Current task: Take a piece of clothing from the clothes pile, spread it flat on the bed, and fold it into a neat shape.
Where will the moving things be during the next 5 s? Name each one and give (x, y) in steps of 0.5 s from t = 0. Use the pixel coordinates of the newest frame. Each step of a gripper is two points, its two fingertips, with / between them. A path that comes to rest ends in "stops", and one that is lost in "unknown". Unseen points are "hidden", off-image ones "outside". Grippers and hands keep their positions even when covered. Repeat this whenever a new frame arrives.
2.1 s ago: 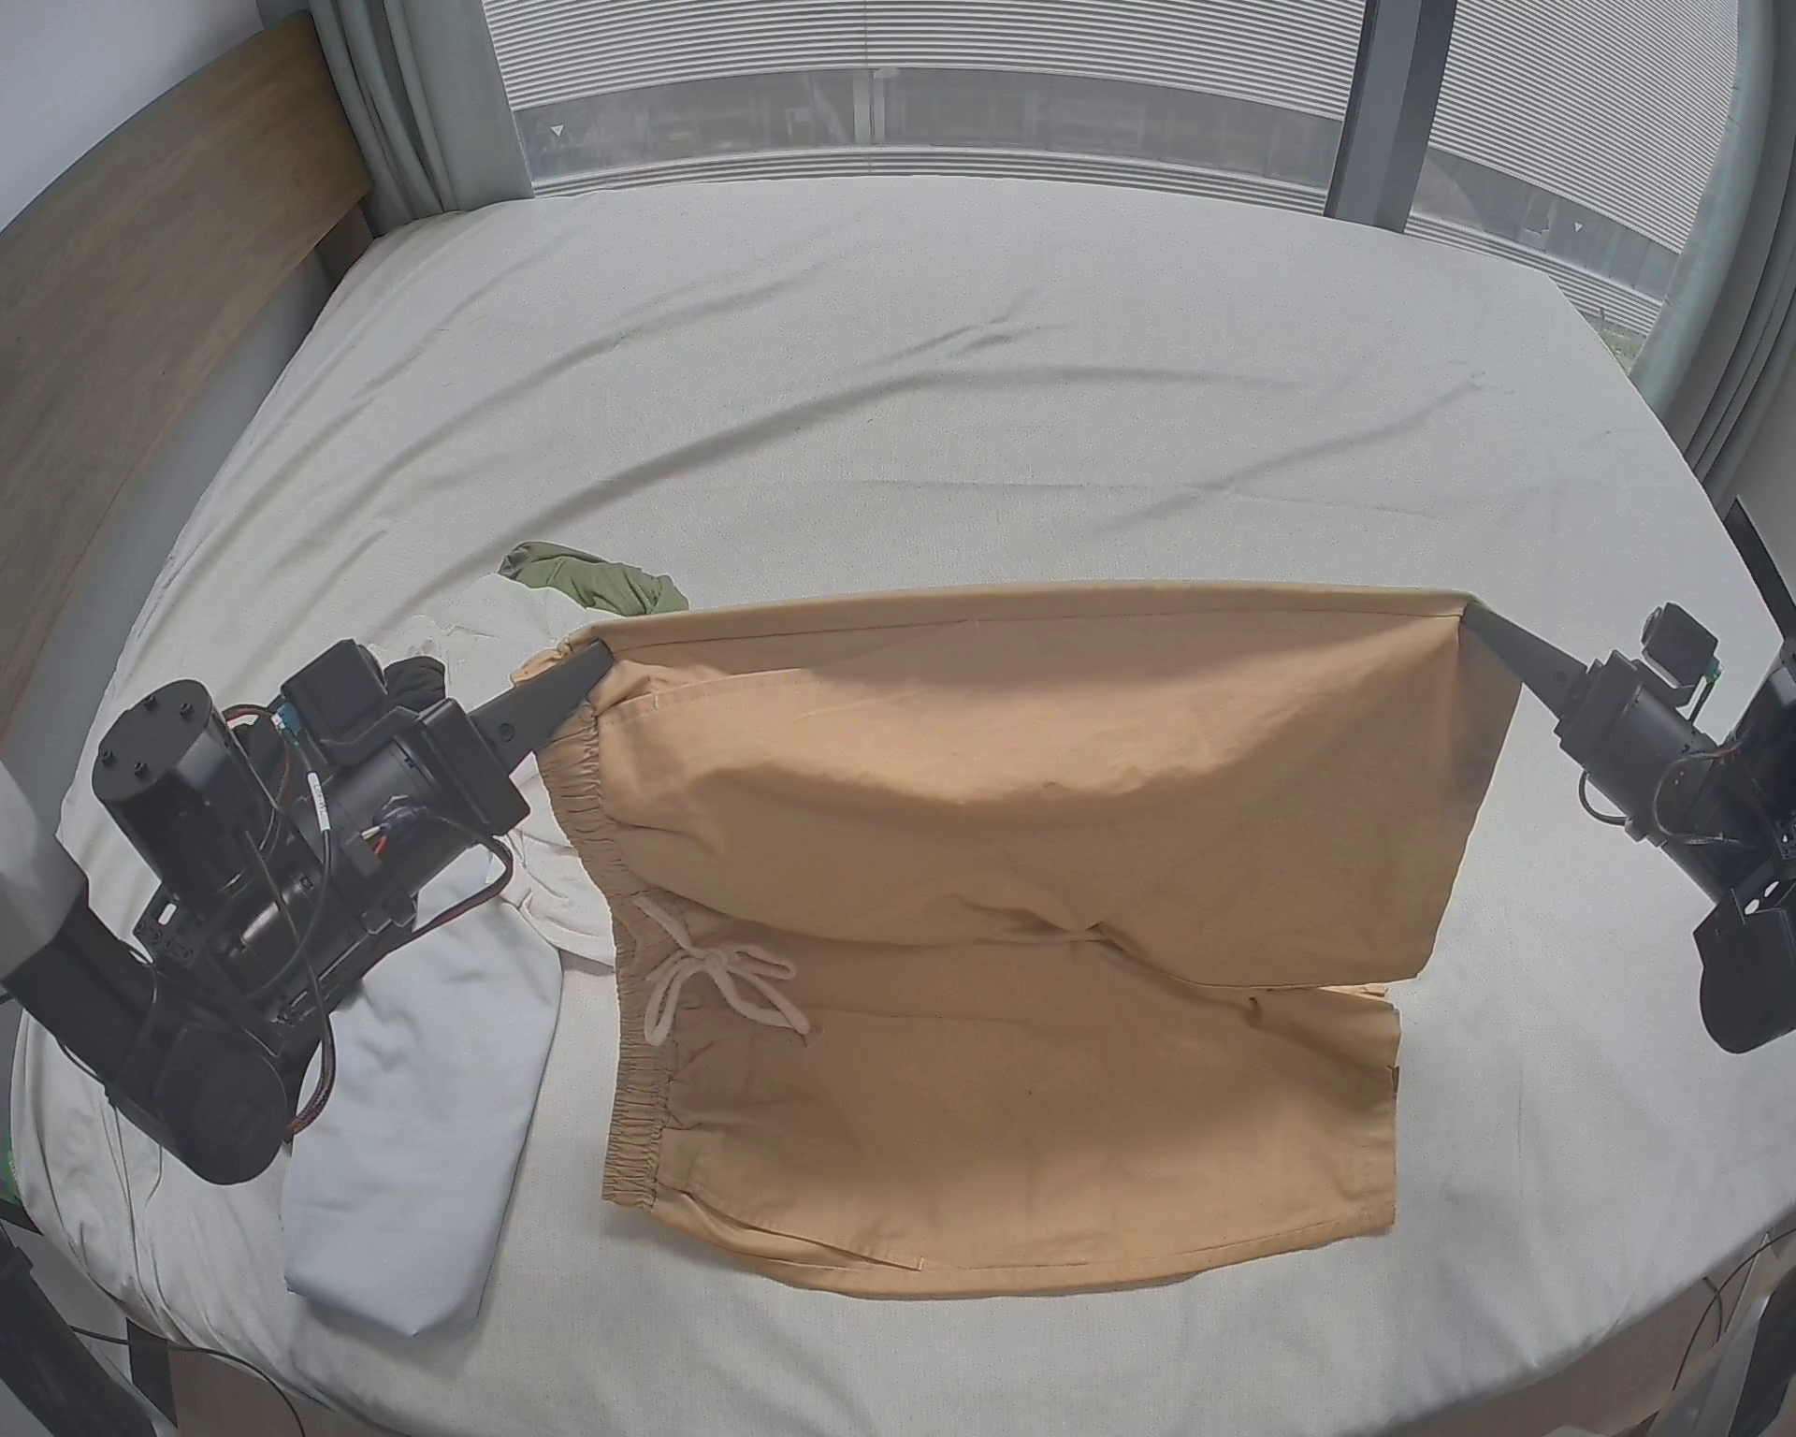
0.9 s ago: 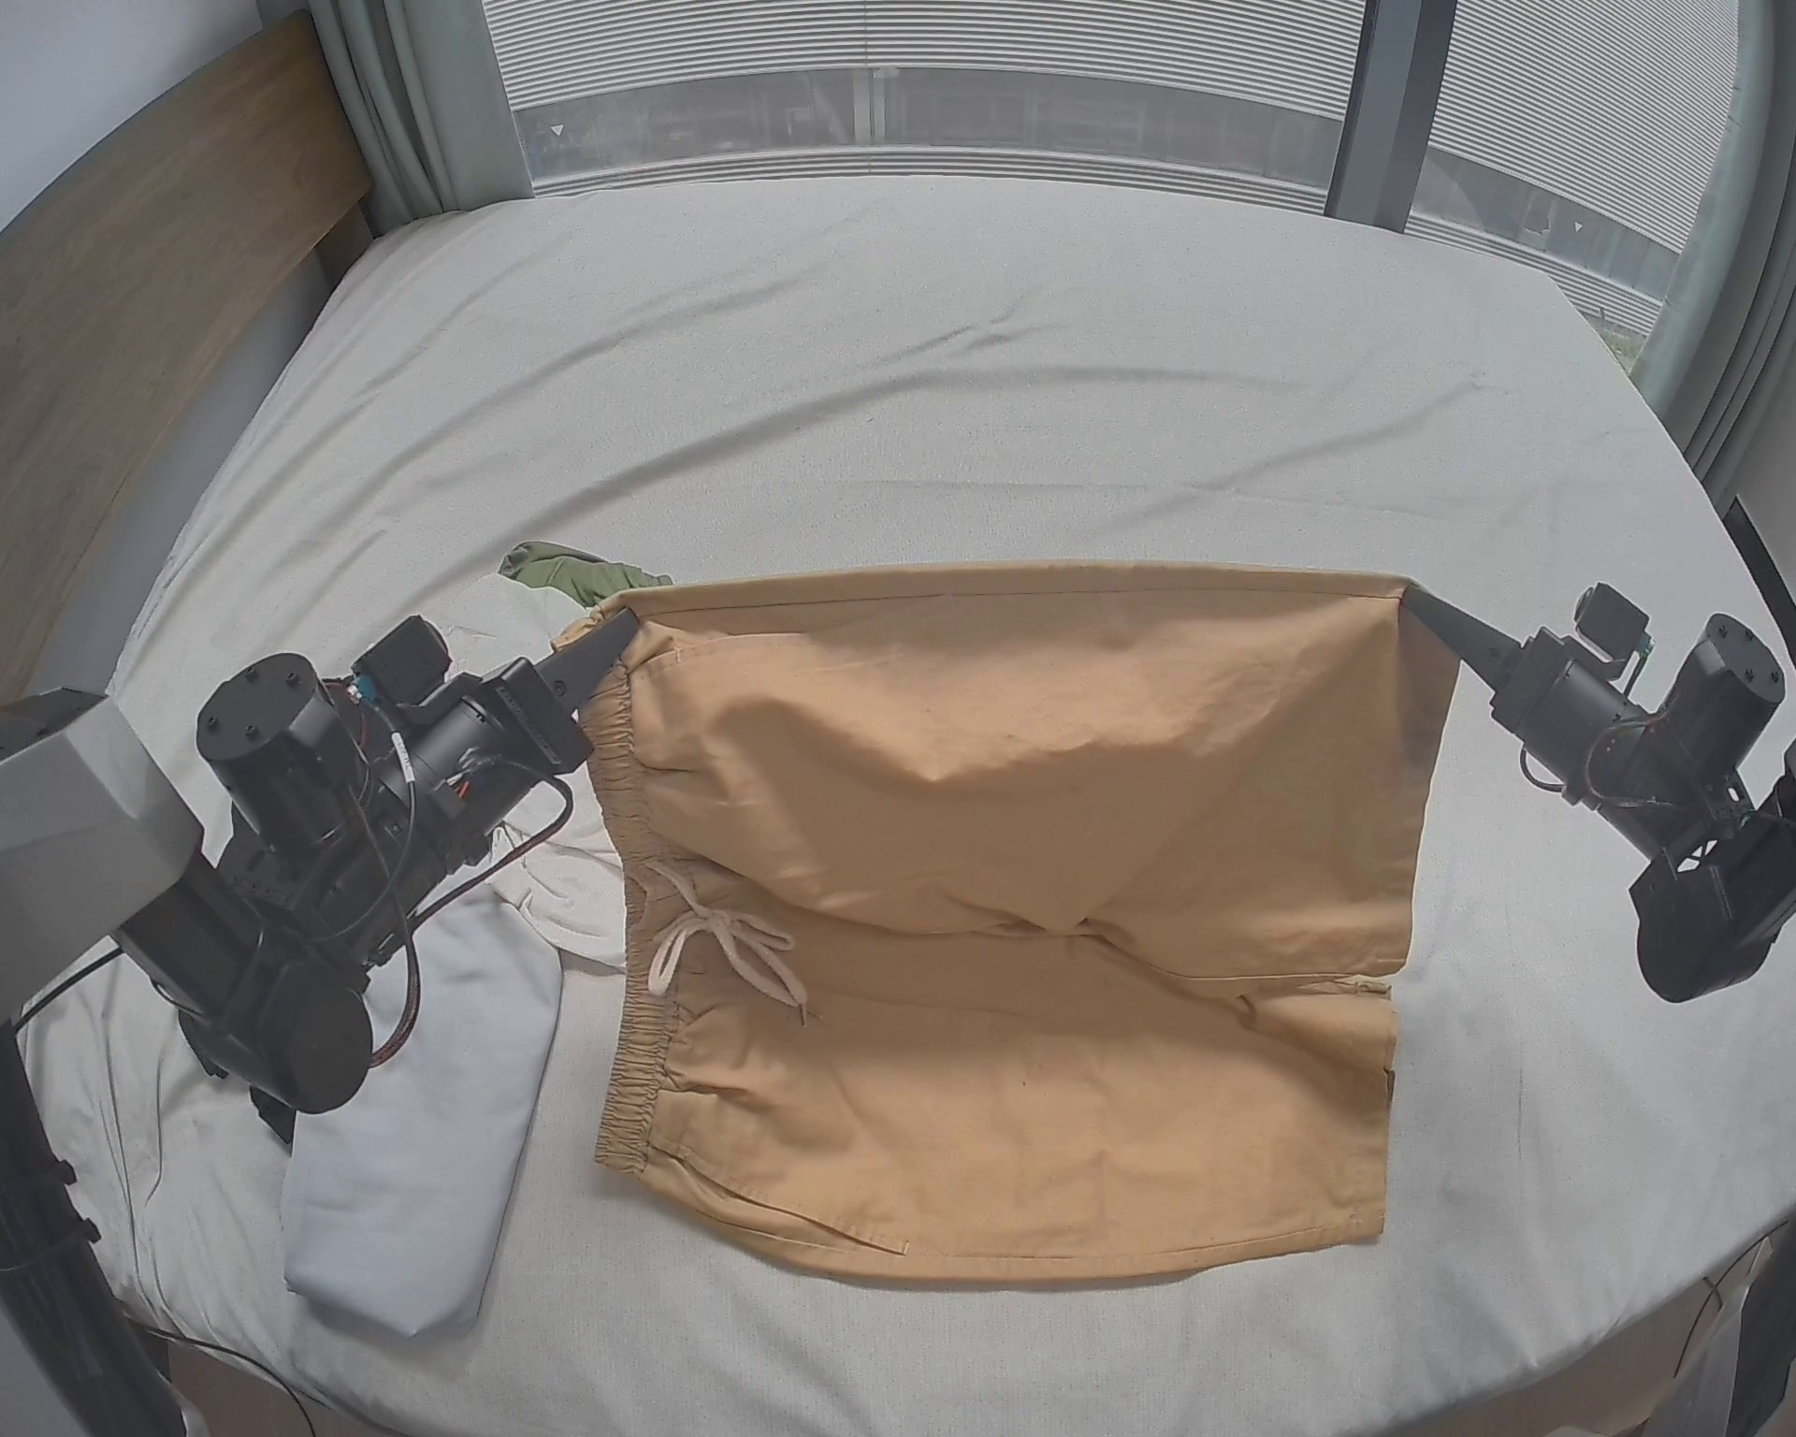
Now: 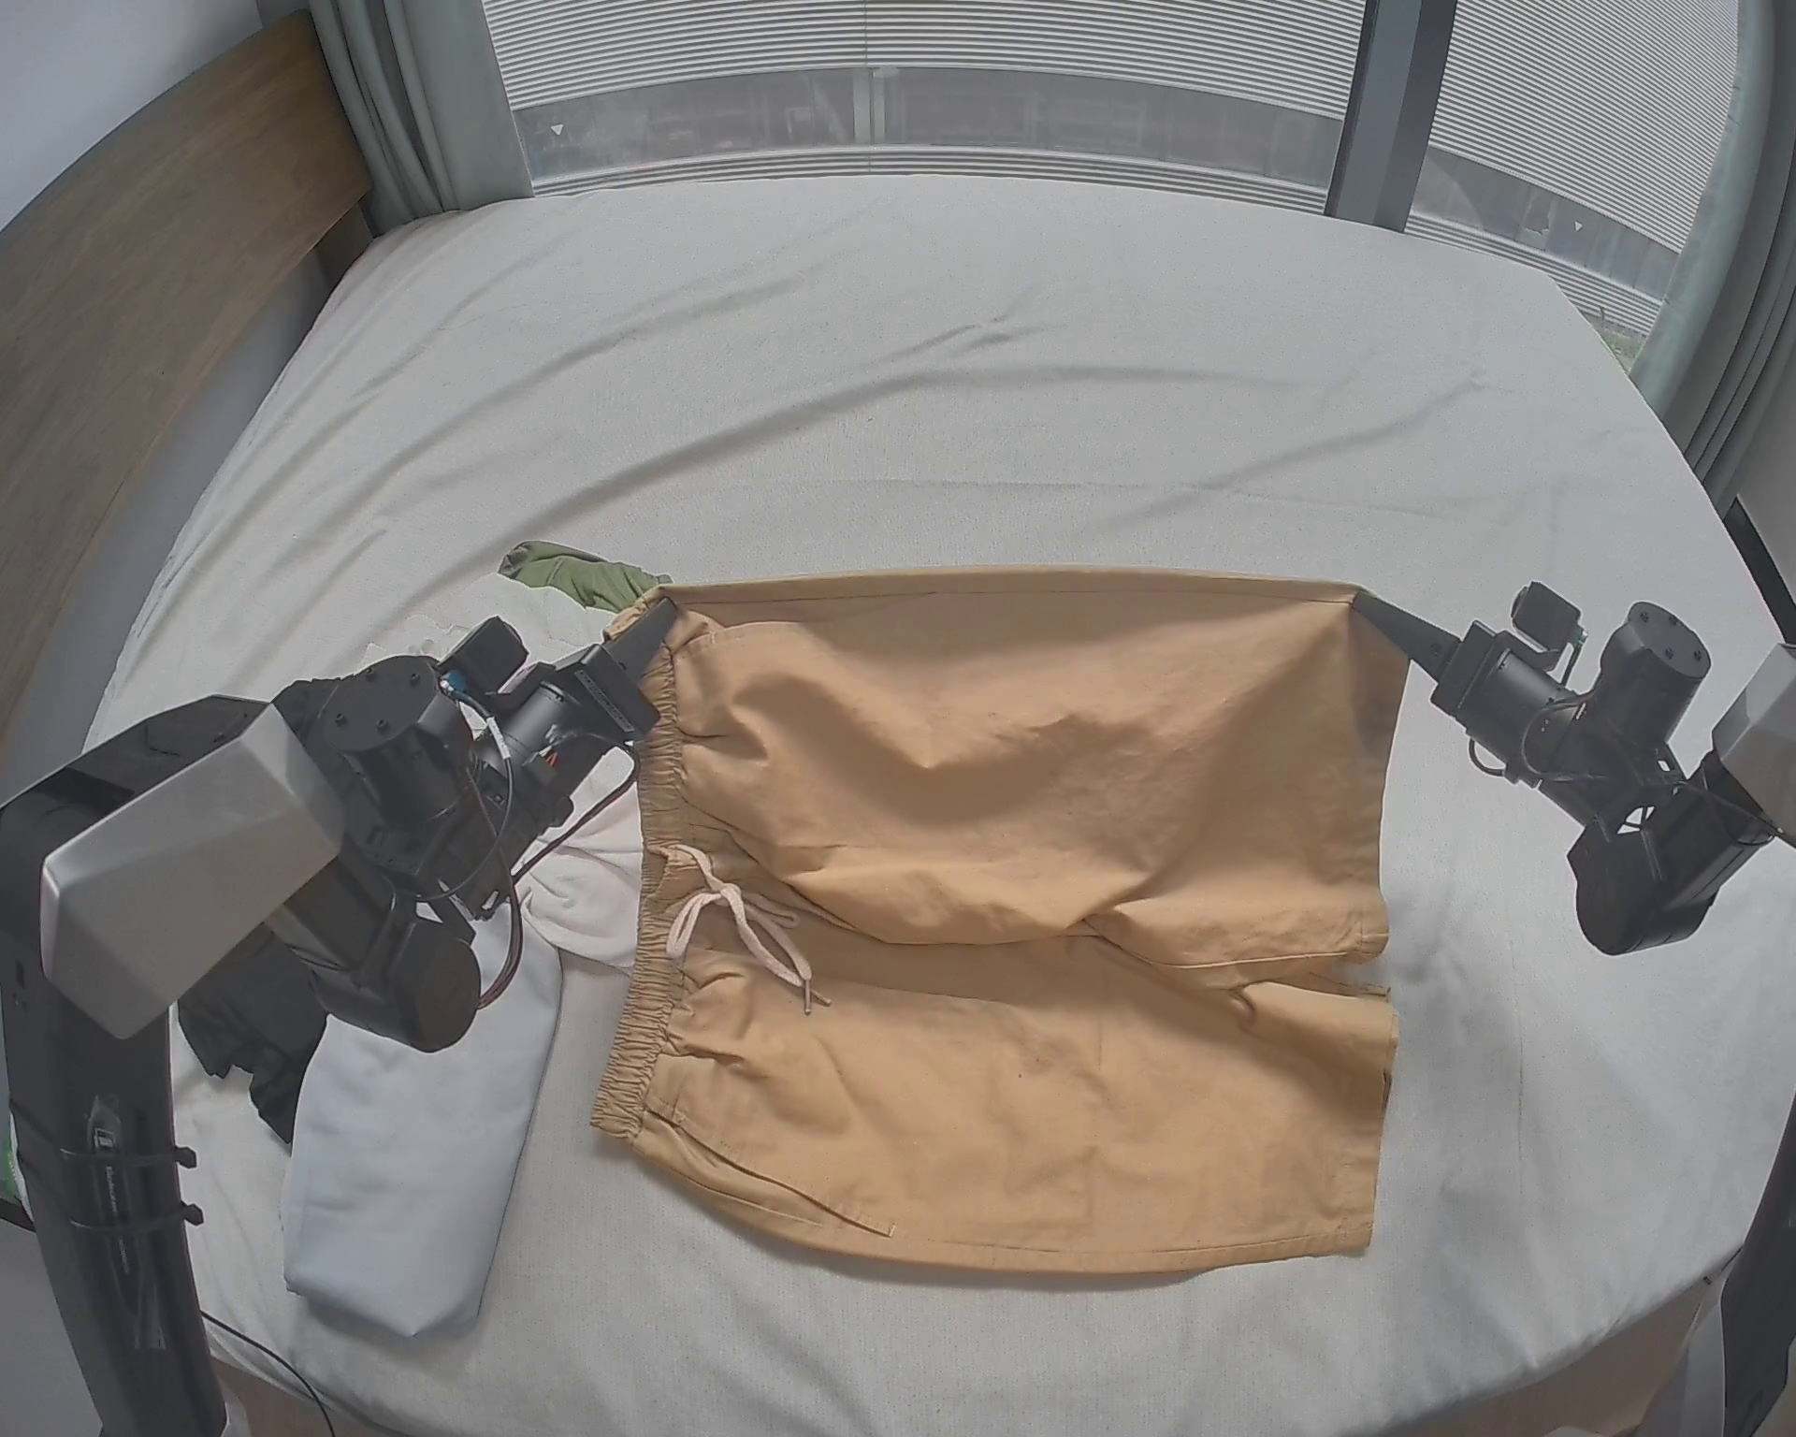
tan drawstring shorts: (1010, 909) (993, 929) (991, 945) stops
robot's left gripper: (661, 611)/(666, 609) (646, 629)/(714, 601) (640, 687)/(722, 652) (592, 796)/(679, 759) (549, 980)/(633, 955) (555, 1092)/(650, 1094) (573, 1132)/(668, 1132) (619, 1124)/(672, 1121) (640, 1115)/(647, 1115) stops
robot's right gripper: (1364, 594)/(1366, 596) (1348, 606)/(1373, 626) (1382, 708)/(1419, 733) (1420, 795)/(1459, 824) (1417, 862)/(1460, 885) (1406, 903)/(1450, 928) (1408, 895)/(1451, 919) (1410, 889)/(1454, 913) (1402, 923)/(1449, 938) (1374, 1085)/(1438, 1058) (1335, 1194)/(1399, 1157)

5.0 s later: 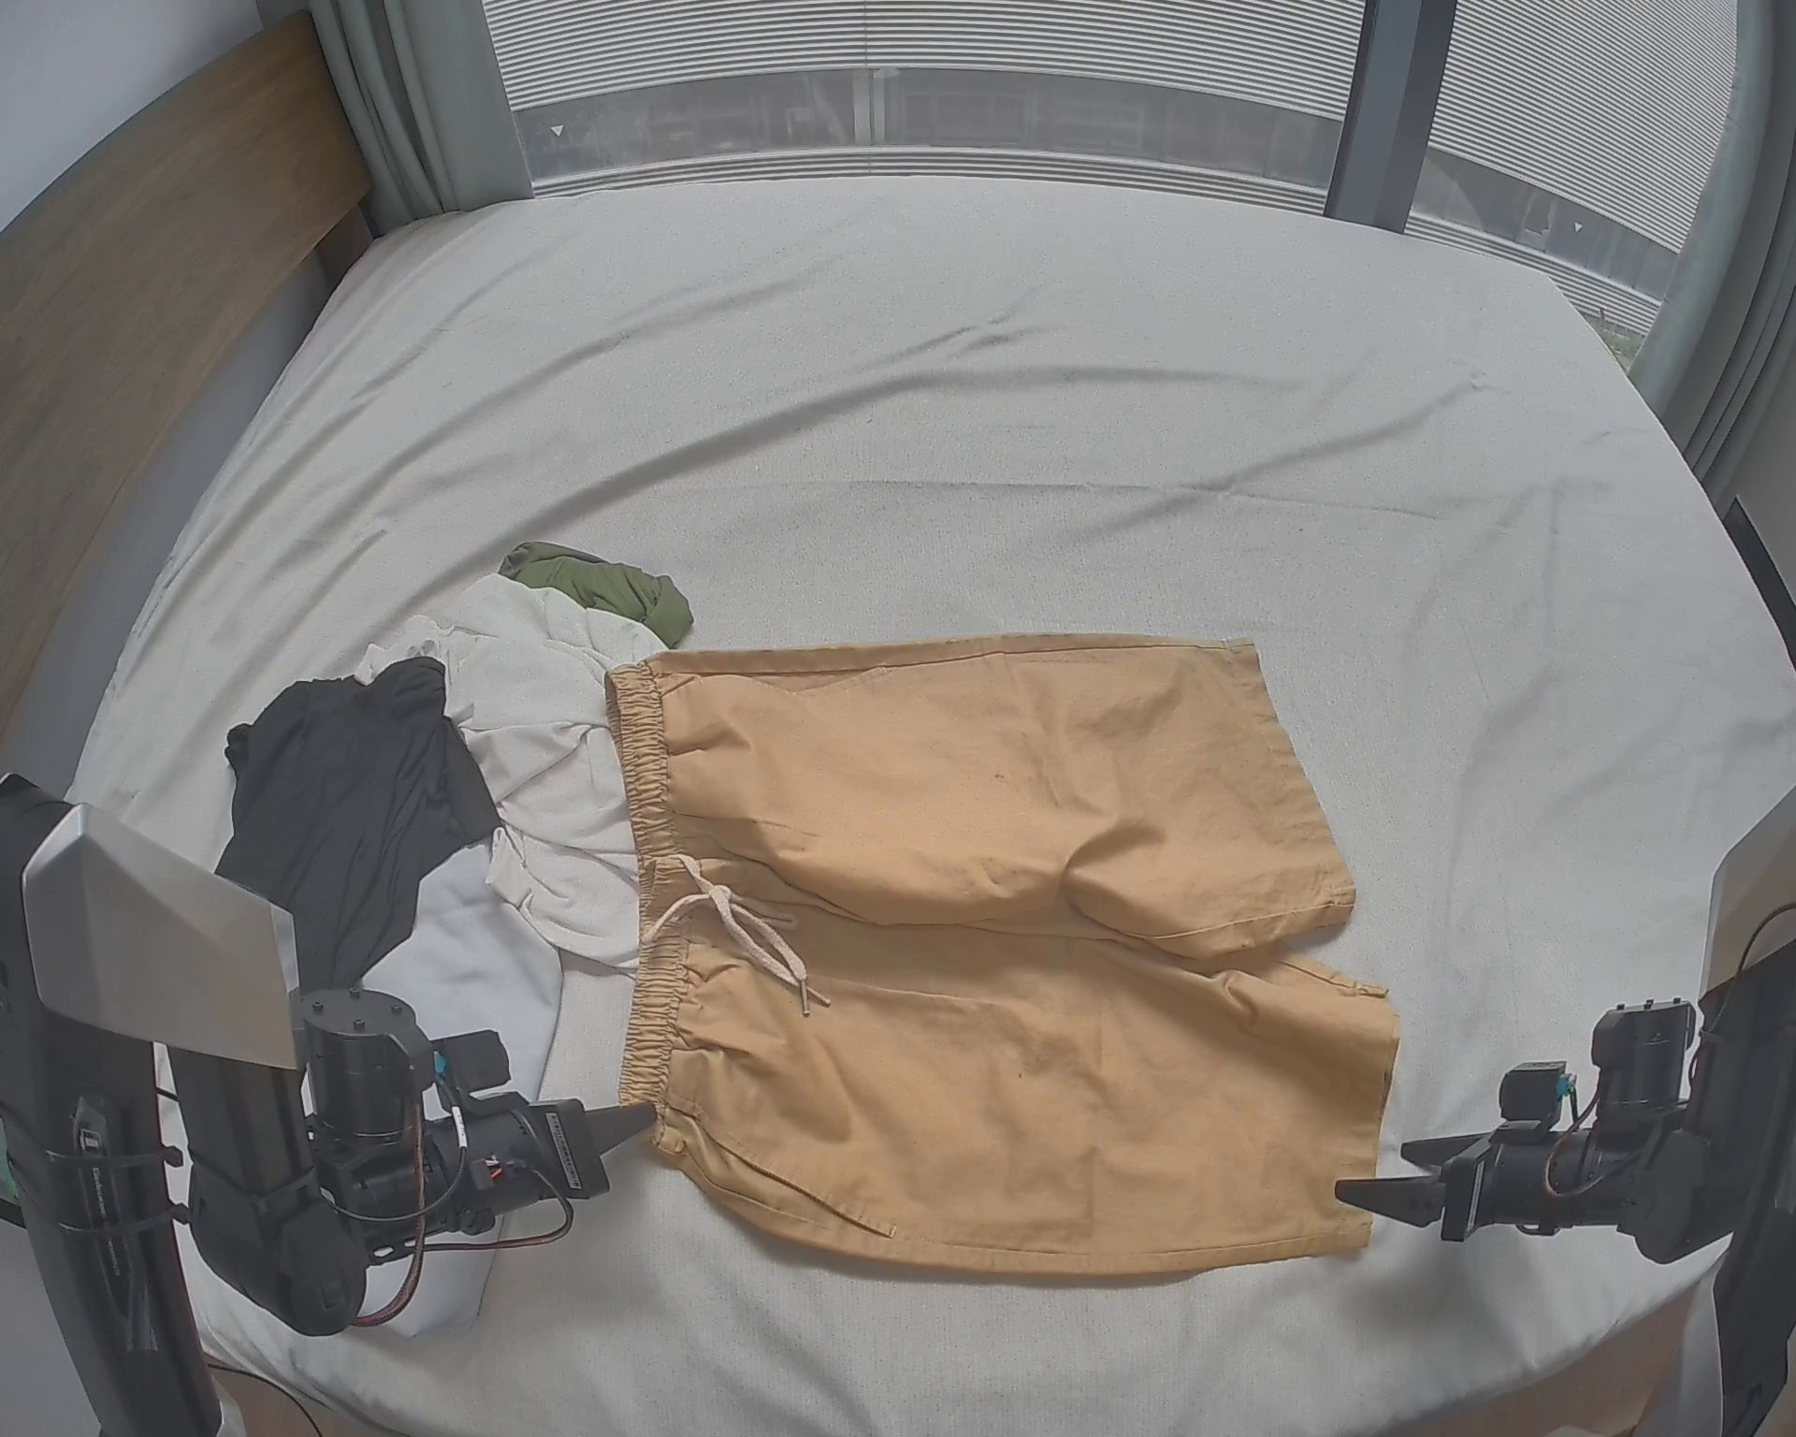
tan drawstring shorts: (991, 949) (991, 949) (993, 950) (996, 954) (996, 968) (994, 978) (995, 986) (996, 994) (996, 990) (996, 966) (1007, 917)
robot's left gripper: (644, 1111)/(651, 1111) (645, 1112)/(652, 1111) (648, 1114)/(655, 1114) (649, 1131)/(656, 1131) (637, 1164)/(644, 1164) (629, 1203)/(636, 1203) (637, 1262)/(643, 1263) (635, 1248)/(641, 1250) (635, 1184)/(642, 1185) (648, 1090)/(653, 1088) (645, 1009)/(649, 1007)
robot's right gripper: (1335, 1194)/(1399, 1157) (1311, 1240)/(1369, 1200) (1332, 1224)/(1343, 1217) (1336, 1228)/(1339, 1226) (1329, 1283)/(1332, 1282) (1331, 1290)/(1334, 1288) (1335, 1319)/(1338, 1317) (1338, 1312)/(1341, 1309) (1358, 1141)/(1361, 1138) (1372, 1048)/(1374, 1047) (1399, 913)/(1401, 913)

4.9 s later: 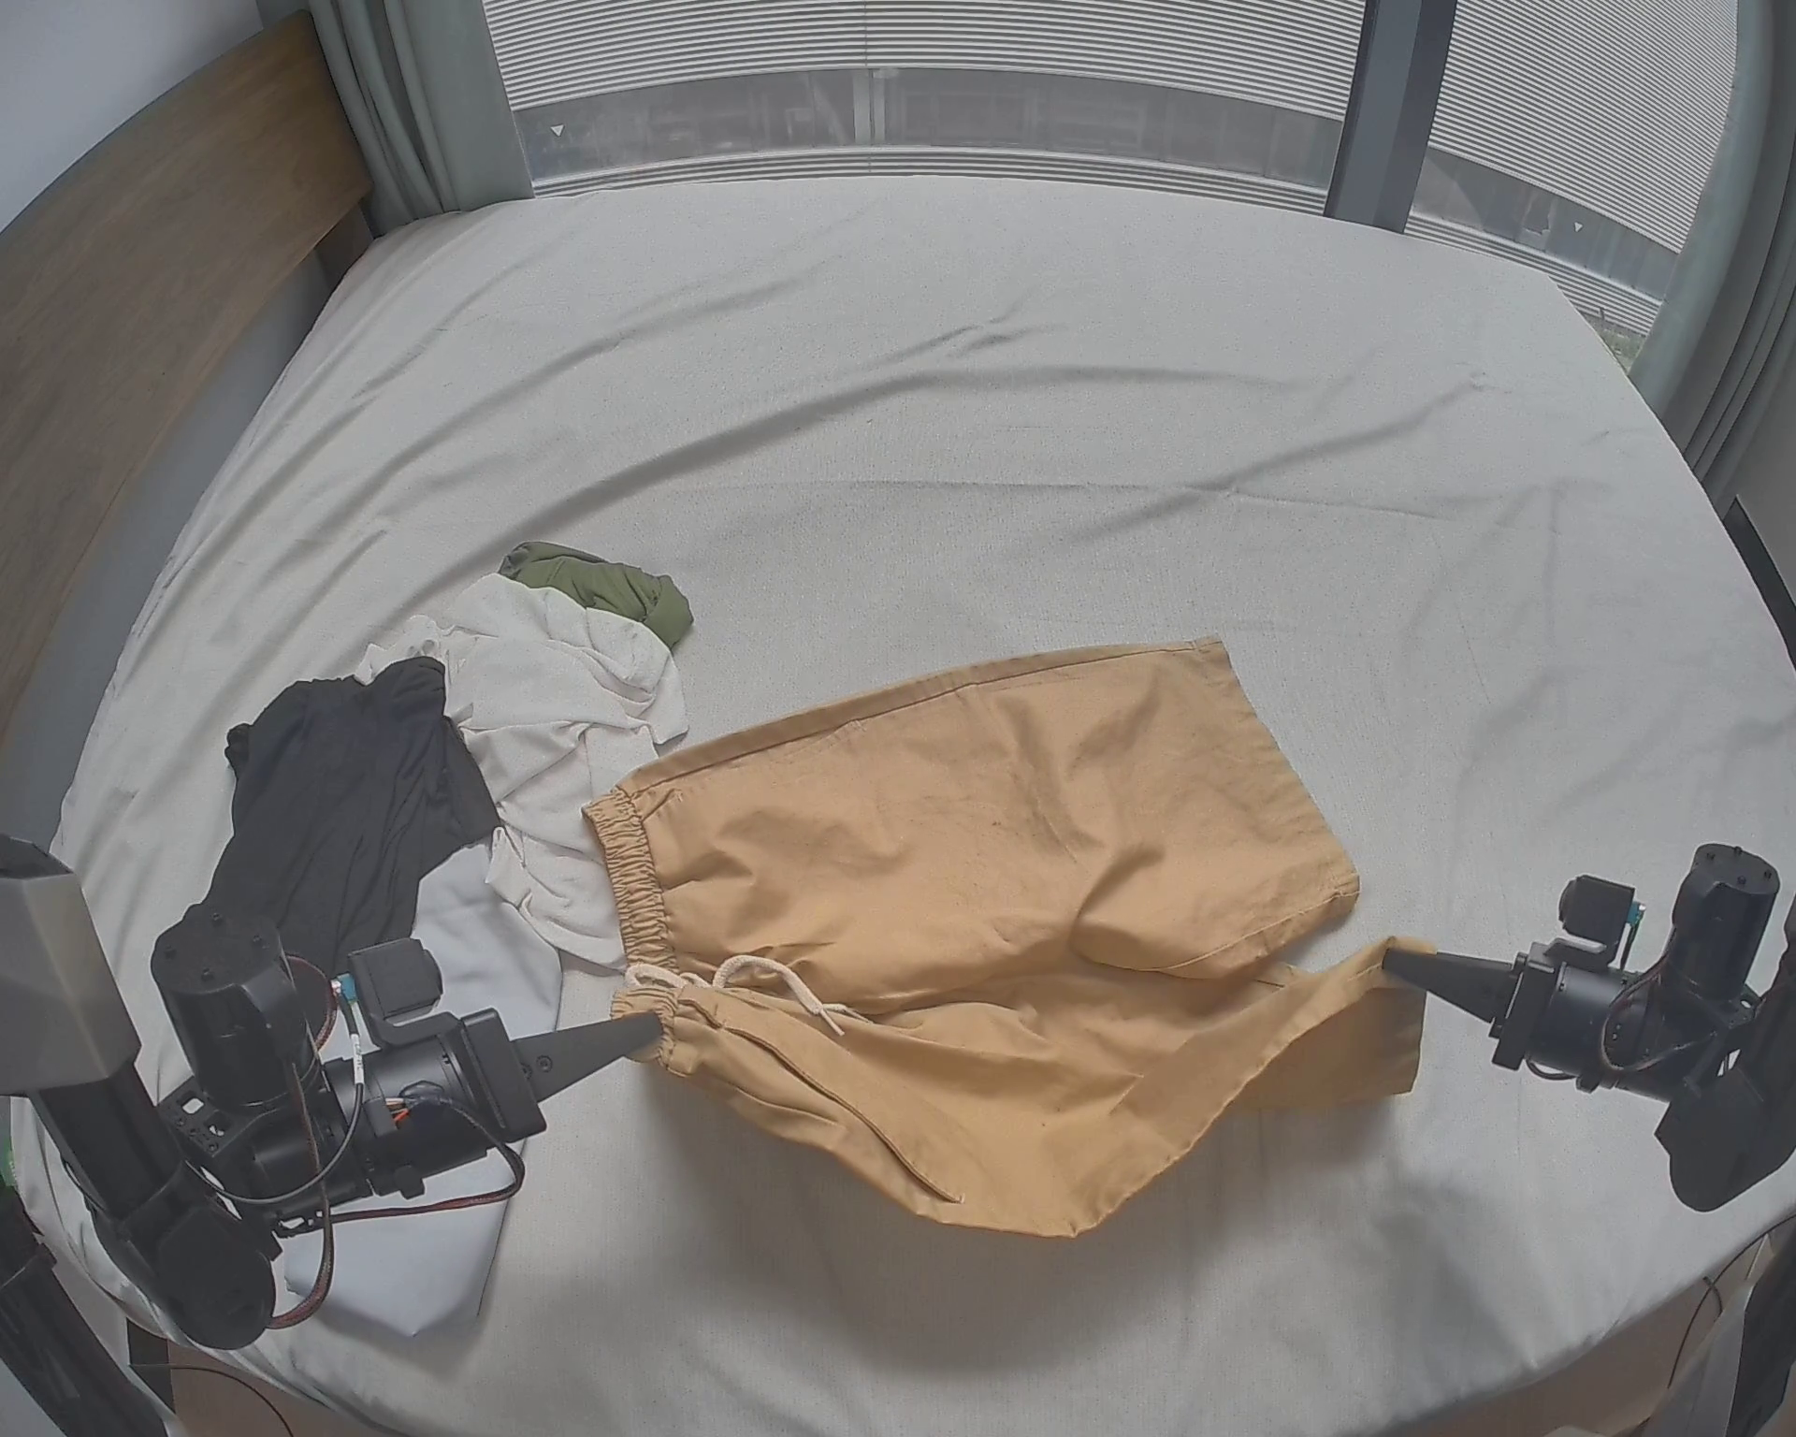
tan drawstring shorts: (1005, 929) (1019, 870) (1024, 850) (1027, 831) (1024, 828) (1013, 825) (1005, 824) (996, 822) (974, 842) stops
robot's left gripper: (648, 1022)/(652, 1020) (627, 931)/(632, 928) (624, 914)/(629, 910) (619, 891)/(624, 886) (615, 880)/(619, 875) (612, 868)/(617, 863) (605, 845)/(609, 839) (596, 841)/(600, 835) (554, 847)/(617, 767) (548, 830)/(610, 747) (603, 840)/(677, 782)
robot's right gripper: (1393, 941)/(1395, 940) (1422, 784)/(1423, 785) (1412, 658)/(1413, 660) (1398, 587)/(1399, 590) (1386, 584)/(1387, 587) (1344, 573)/(1346, 576) (1307, 576)/(1308, 579) (1298, 582)/(1299, 584) (1280, 553)/(1309, 587) (1295, 586)/(1333, 624) (1334, 739)/(1384, 756)

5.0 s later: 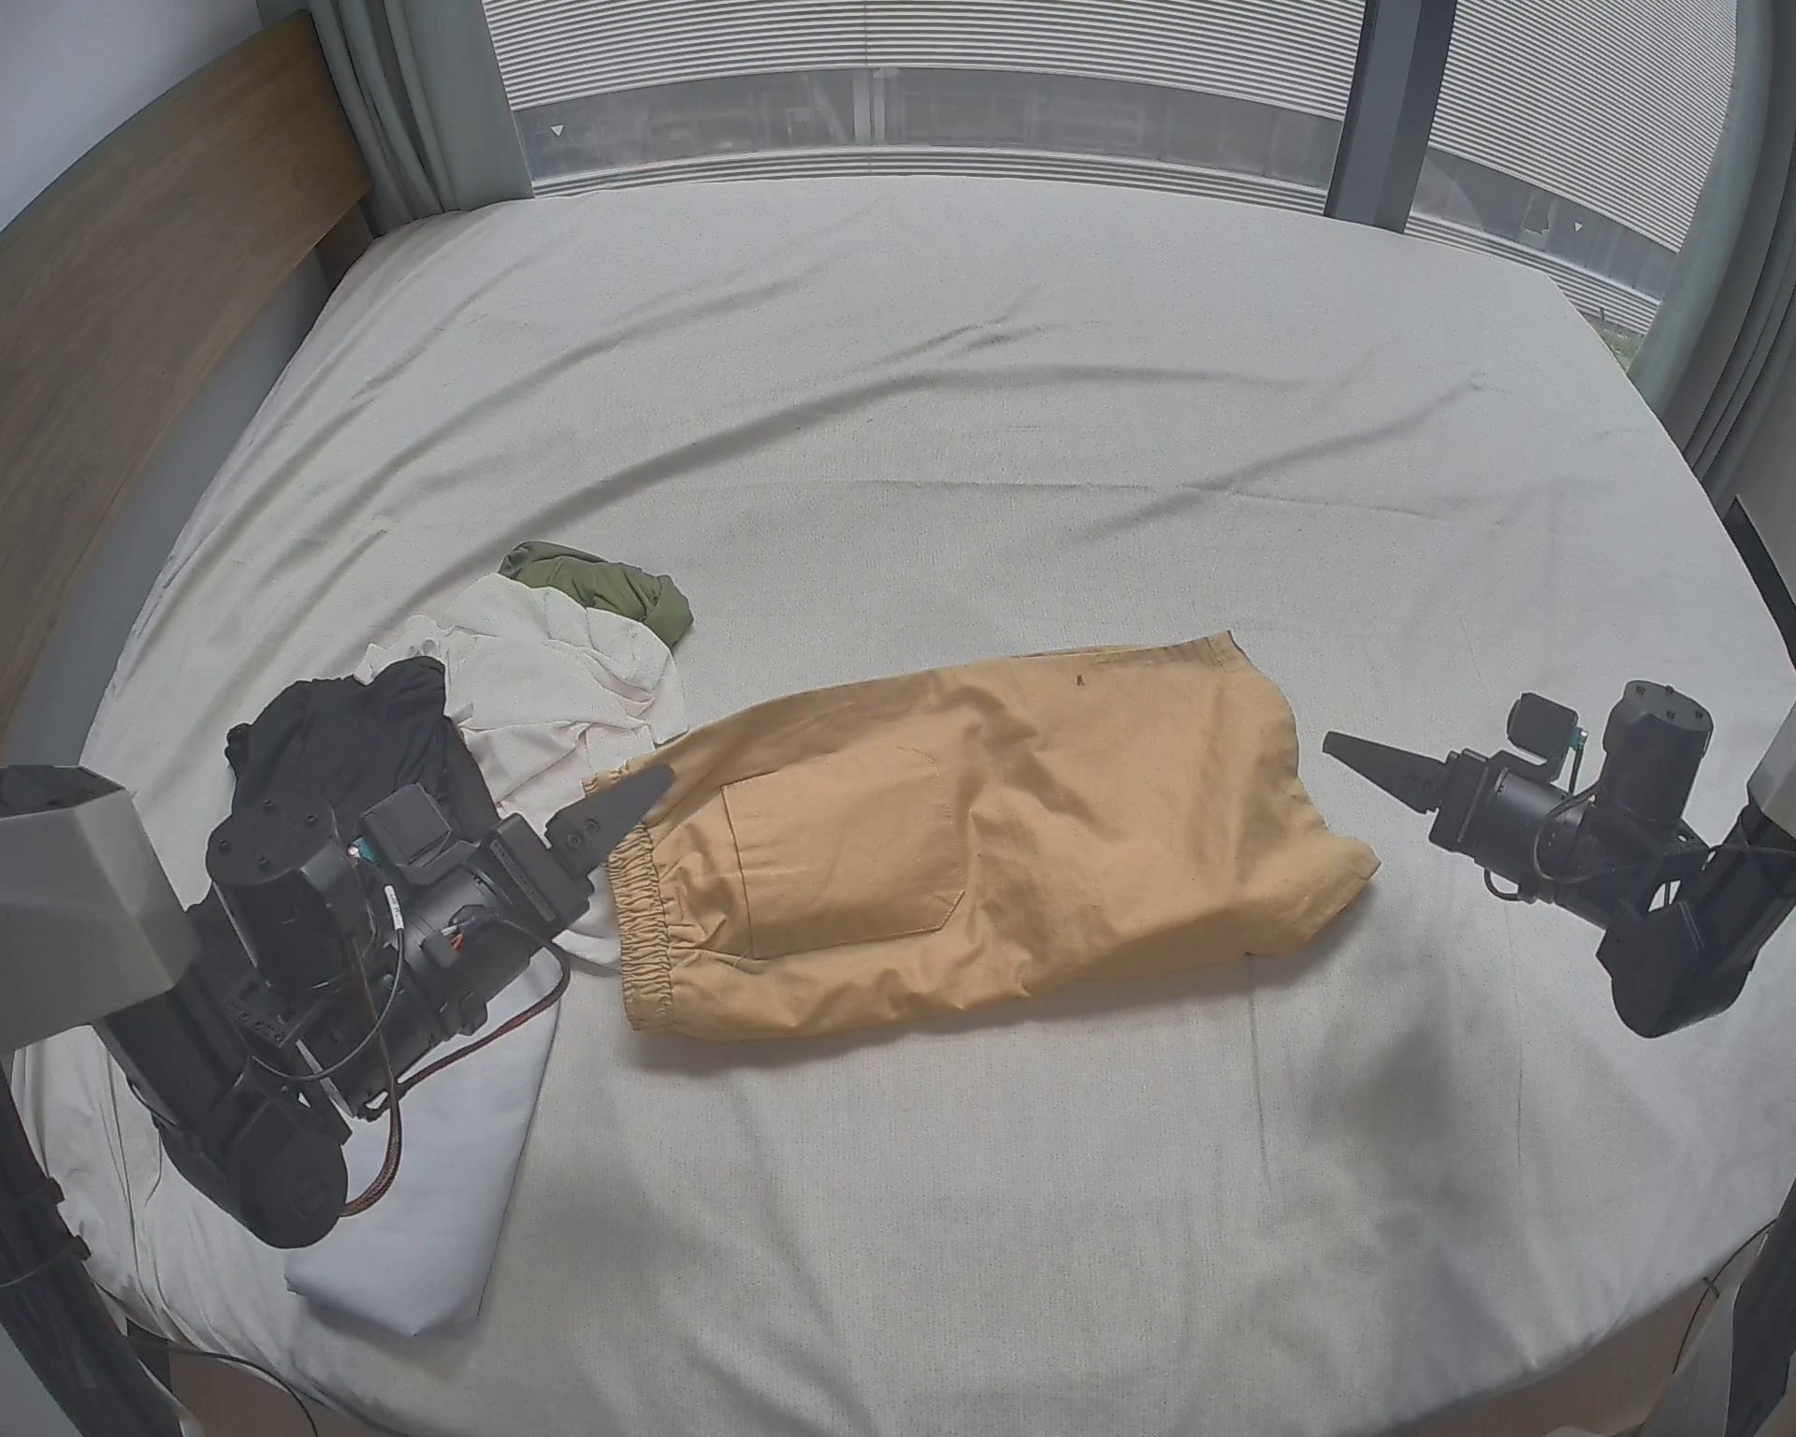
tan drawstring shorts: (974, 845) (974, 845) (974, 845) (974, 845) (974, 845) (974, 845) (974, 845) (974, 845) (982, 850) (1033, 890) (1092, 945)
robot's left gripper: (603, 840)/(677, 782) (590, 889)/(679, 914) (565, 895)/(675, 957) (557, 896)/(665, 954) (560, 903)/(668, 960) (562, 908)/(670, 965) stops
robot's right gripper: (1334, 739)/(1384, 756) (1354, 774)/(1404, 791) (1328, 859)/(1381, 883) (1268, 890)/(1327, 914) (1260, 824)/(1318, 857) (1240, 843)/(1298, 877) (1190, 839)/(1250, 870) (1203, 864)/(1223, 874) (1223, 877)/(1229, 879) (1288, 936)/(1294, 938) (1331, 1029)/(1339, 1029)

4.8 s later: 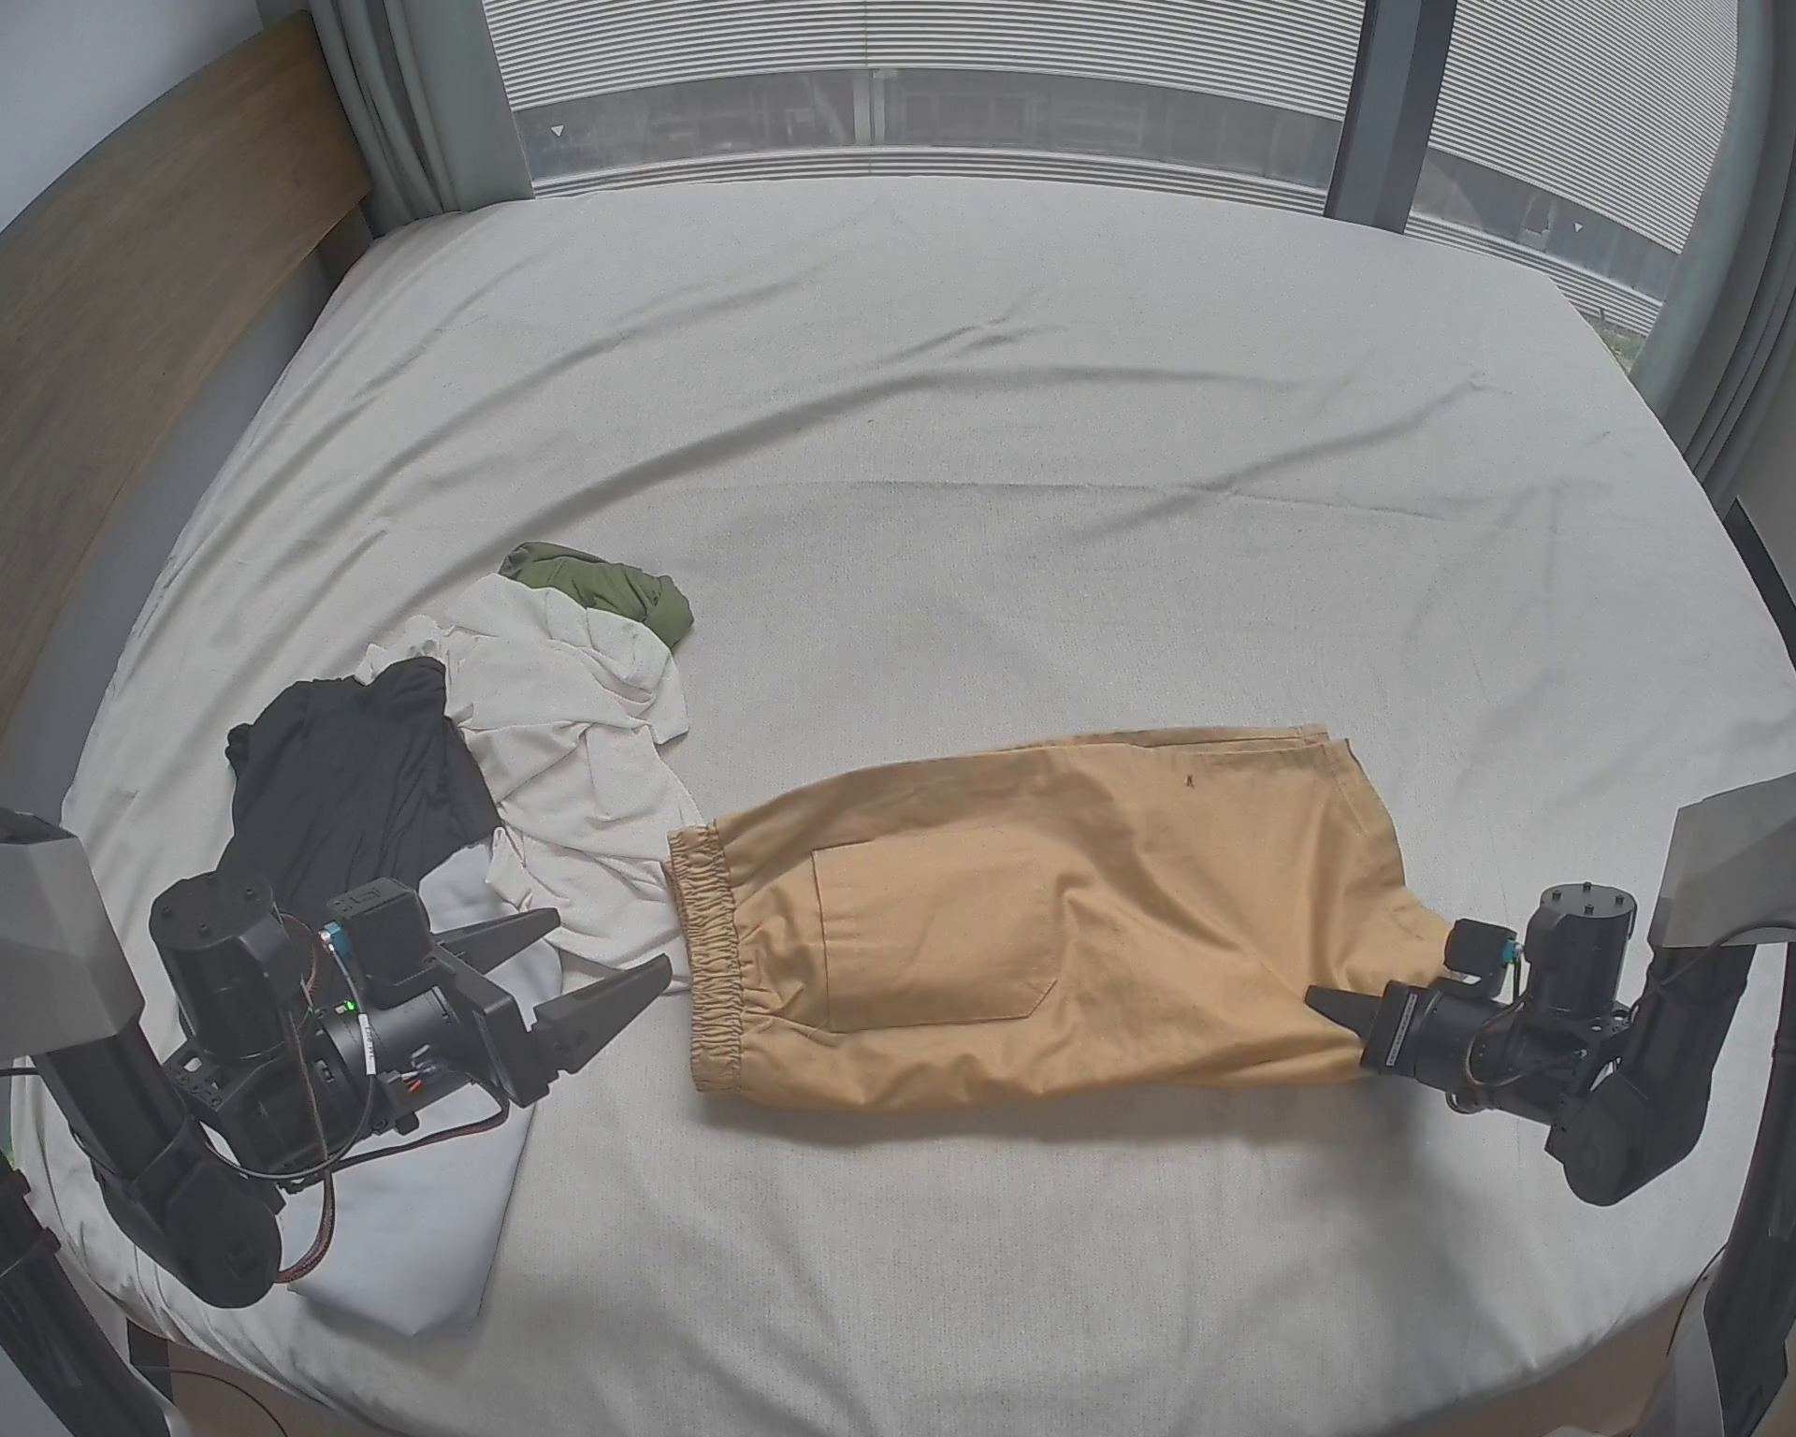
tan drawstring shorts: (1075, 923) (1117, 977) (1143, 1005) (1165, 1027) stops
robot's left gripper: (555, 915)/(662, 965) (559, 921)/(665, 972) (562, 924)/(668, 976) (566, 928)/(673, 981) (570, 933)/(677, 987) (585, 946)/(692, 1002) (601, 959)/(709, 1016) (607, 973)/(713, 1028) stops
robot's right gripper: (1317, 997)/(1323, 997) (1366, 1056)/(1373, 1055) (1429, 1066)/(1436, 1066) (1429, 1094)/(1443, 1095) (1479, 1014)/(1554, 1028) (1496, 836)/(1561, 849) (1407, 778)/(1473, 786) (1386, 801)/(1452, 807) (1414, 819)/(1419, 819) (1423, 800)/(1426, 800) (1442, 760)/(1446, 760)

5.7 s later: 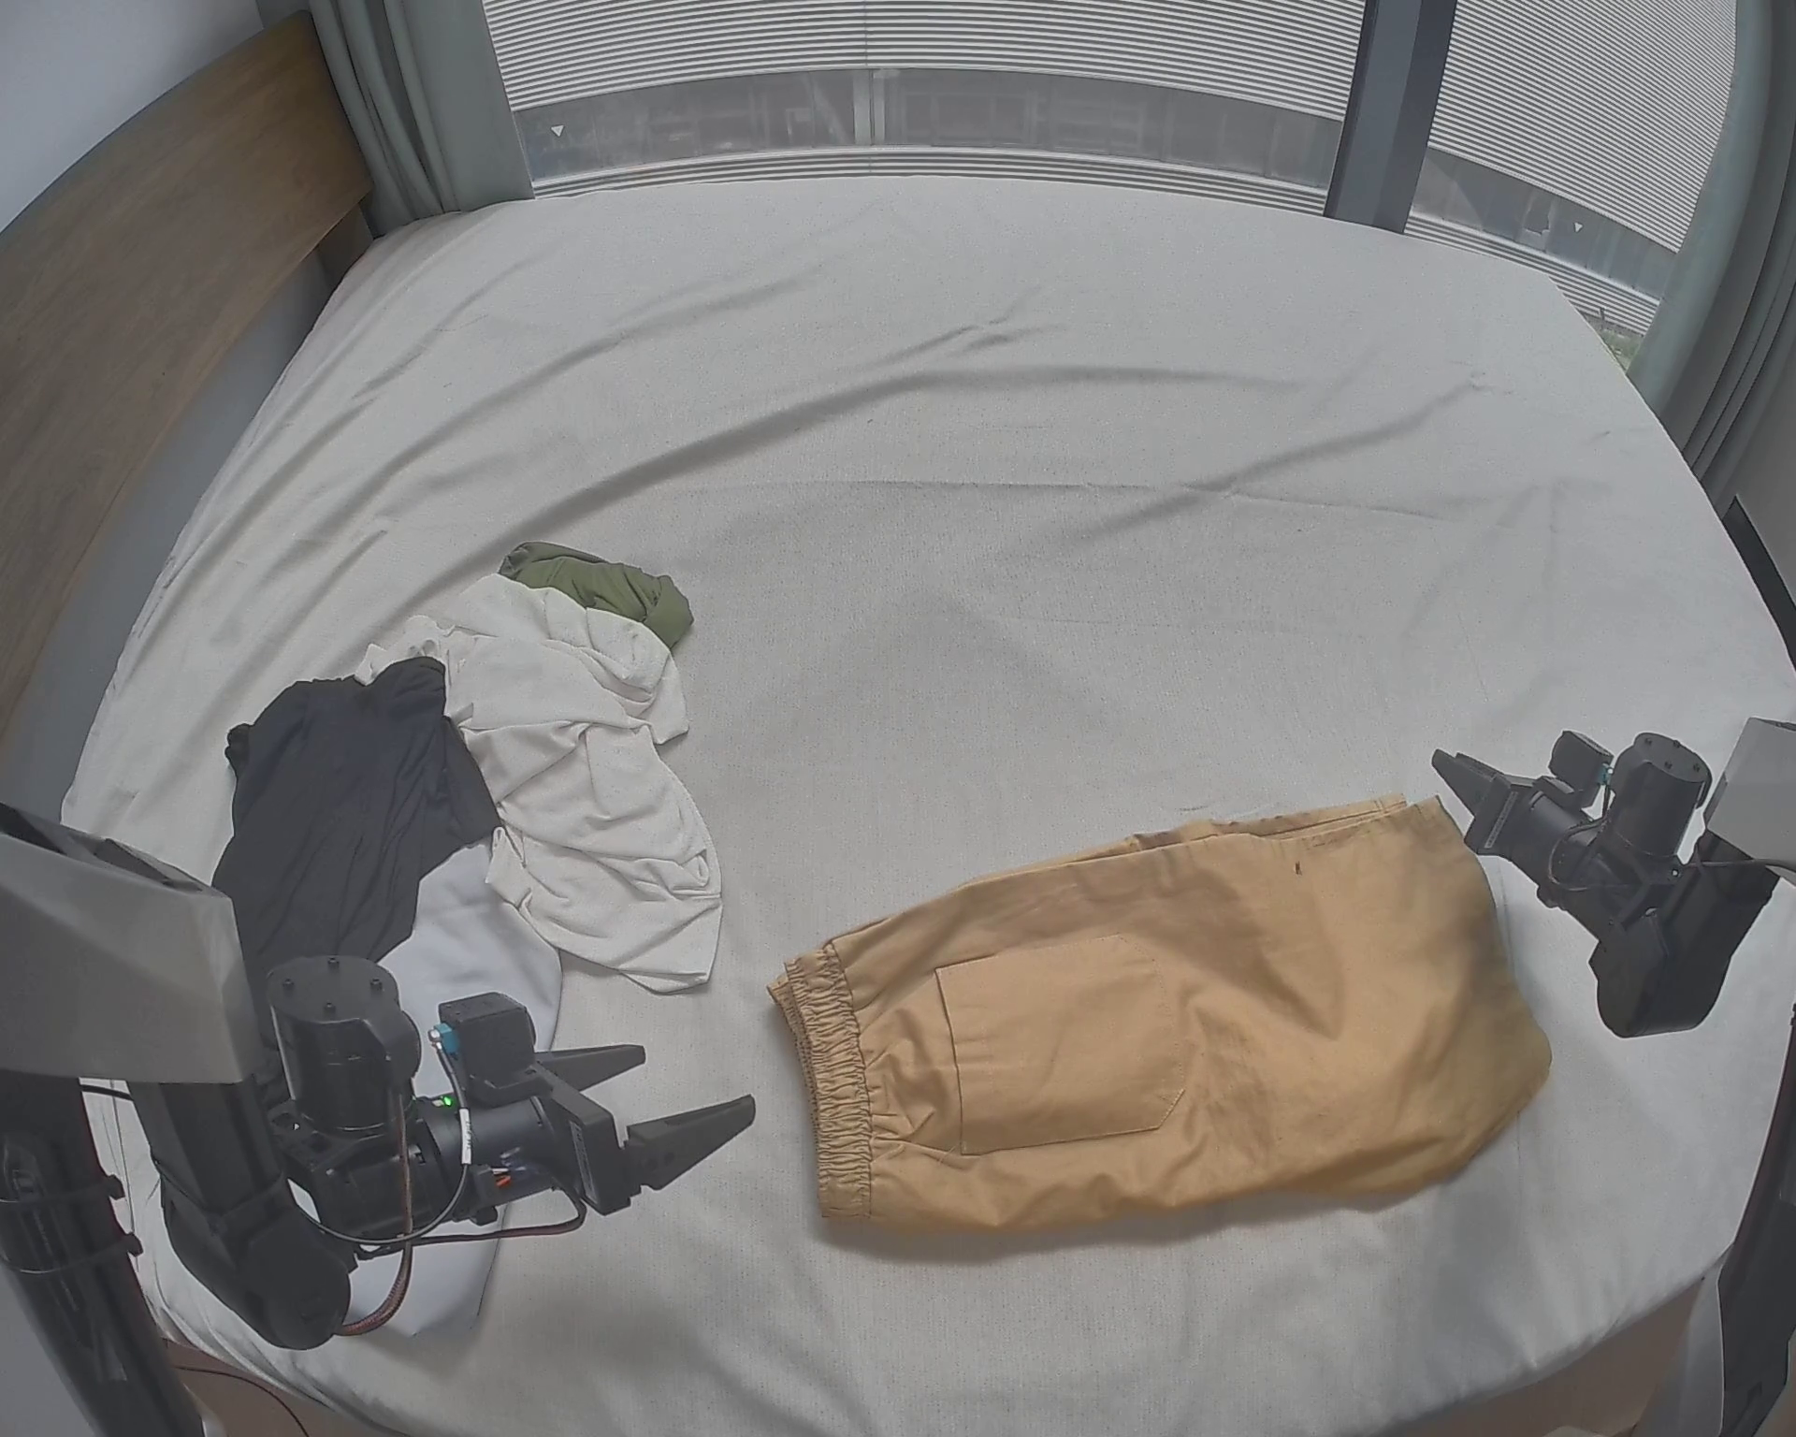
tan drawstring shorts: (1167, 1027) (1167, 1027) (1167, 1027) (1167, 1027) (1167, 1027) (1167, 1027) (1153, 1030) (1108, 1037) (1058, 1042) (1008, 1046) (968, 1050)
robot's left gripper: (645, 1056)/(750, 1110) (700, 1096)/(804, 1140) (761, 1110)/(871, 1140) (812, 1089)/(916, 1092) (856, 1064)/(953, 1049) (867, 1074)/(952, 1055) (865, 1076)/(879, 1072) (811, 1069)/(825, 1065) (715, 1068)/(727, 1063) (663, 1050)/(675, 1044) (622, 1059)/(633, 1052)
robot's right gripper: (1438, 748)/(1469, 753) (1423, 732)/(1492, 745) (1430, 715)/(1499, 727) (1436, 699)/(1504, 714) (1438, 700)/(1505, 716) (1435, 700)/(1503, 716) (1433, 707)/(1501, 722) (1428, 715)/(1497, 730) stops

